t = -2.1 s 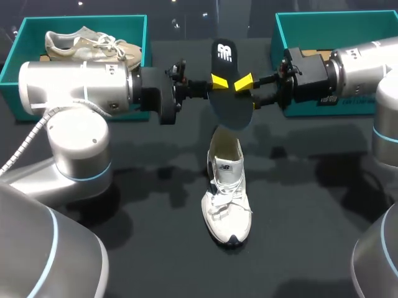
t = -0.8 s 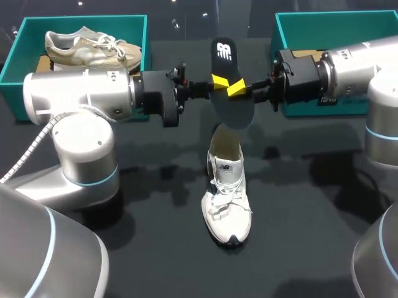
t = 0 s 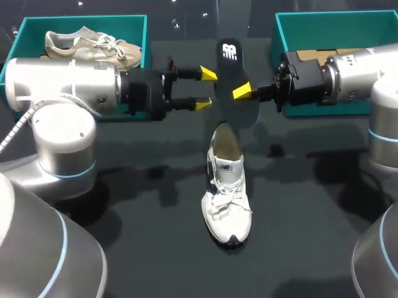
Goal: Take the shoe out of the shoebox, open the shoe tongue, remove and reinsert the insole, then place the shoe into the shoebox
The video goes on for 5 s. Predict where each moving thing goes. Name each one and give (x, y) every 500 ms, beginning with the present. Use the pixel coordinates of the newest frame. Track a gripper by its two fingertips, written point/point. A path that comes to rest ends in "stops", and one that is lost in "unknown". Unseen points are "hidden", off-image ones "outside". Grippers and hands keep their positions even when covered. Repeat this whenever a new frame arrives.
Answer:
black insole: (236, 86) (240, 83) (250, 79) (255, 79) (250, 86) (244, 89) (240, 90) (236, 91) (233, 92) (231, 91) (229, 93)
robot's left gripper: (216, 80)/(211, 100) (201, 74)/(189, 108) (190, 87)/(178, 124) (189, 90)/(178, 125) (197, 115)/(191, 146) (199, 117)/(193, 147) (200, 126)/(193, 155) (203, 131)/(197, 159) (204, 136)/(198, 163) stops
robot's right gripper: (233, 96)/(233, 97) (235, 95)/(235, 97) (250, 90)/(250, 91) (252, 91)/(251, 92) (248, 104)/(248, 104) (244, 105)/(244, 106) (235, 108)/(235, 109) (231, 111)/(231, 111) (228, 111)/(228, 111) (227, 112)/(227, 112) (224, 114)/(224, 114)

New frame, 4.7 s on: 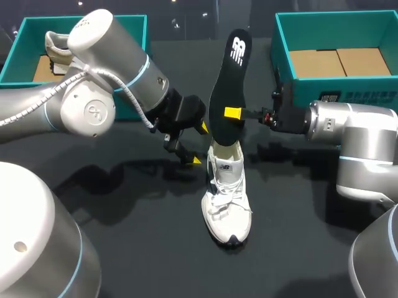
black insole: (229, 90) (229, 95) (228, 100) (227, 104) (227, 112) (228, 121) (228, 128) (225, 127) (223, 126) stops
robot's right gripper: (224, 112)/(224, 112) (223, 118)/(222, 118) (224, 123)/(223, 122) (223, 127)/(222, 127) (222, 134)/(222, 134) (222, 142)/(222, 142) (224, 152)/(224, 151) (223, 152)/(223, 150) (221, 147)/(220, 144) (219, 140)/(218, 136) (216, 132)/(215, 131)

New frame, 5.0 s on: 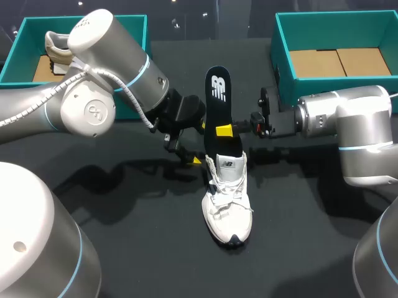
black insole: (222, 125) (225, 138) (225, 144) (224, 145) (224, 147) (225, 158) (224, 166) (224, 168) (225, 173) stops
robot's right gripper: (216, 132)/(215, 131) (220, 142)/(220, 141) (219, 155)/(219, 155) (217, 148)/(216, 146) (214, 133)/(214, 132) (217, 148)/(216, 147) (215, 153)/(214, 151) (216, 135)/(215, 133) (218, 147)/(218, 147) (218, 151)/(218, 148) (216, 138)/(215, 136)

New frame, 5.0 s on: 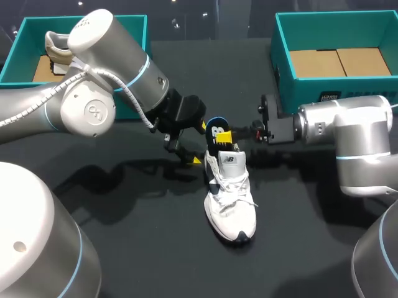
black insole: (226, 172) (228, 179) (229, 182) (229, 178) (229, 177) (229, 179) (229, 184) (228, 181) (227, 180) (228, 184) (229, 188)
robot's right gripper: (216, 138)/(215, 136) (216, 145)/(216, 145) (217, 154)/(218, 153) (217, 144)/(219, 141) (217, 147)/(219, 145) (219, 153)/(220, 153) (218, 162)/(219, 162) (215, 150)/(217, 148) (216, 142)/(216, 141) (218, 157)/(218, 157) (216, 152)/(218, 149)

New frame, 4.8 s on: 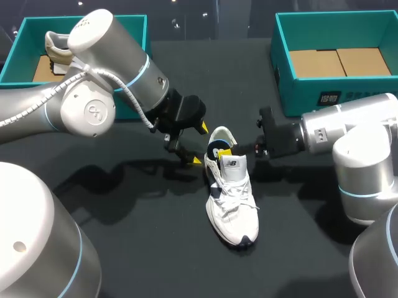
robot's left gripper: (204, 136)/(198, 163) (204, 136)/(198, 163) (204, 136)/(198, 163) (204, 136)/(198, 163) (204, 136)/(198, 163) (204, 136)/(198, 163) (197, 130)/(189, 157) (173, 122)/(159, 147) (140, 105)/(118, 127) (137, 101)/(116, 124) (117, 86)/(91, 105)
robot's right gripper: (218, 157)/(219, 156) (215, 146)/(217, 143) (217, 155)/(217, 155) (217, 155)/(219, 153) (216, 147)/(220, 141) (219, 143)/(223, 138) (235, 140)/(240, 137) (250, 131)/(256, 130) (259, 123)/(263, 123) (253, 122)/(253, 122) (230, 134)/(230, 134)

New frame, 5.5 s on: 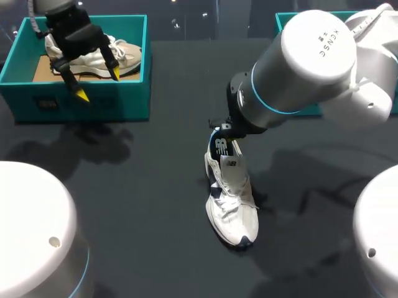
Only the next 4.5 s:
robot's right gripper: (227, 137)/(227, 137) (214, 140)/(214, 140) (215, 145)/(215, 145) (218, 157)/(218, 157) (224, 173)/(224, 173) (225, 174)/(225, 174) (222, 145)/(222, 145) (219, 144)/(219, 144) (219, 159)/(219, 159) (228, 179)/(228, 179)

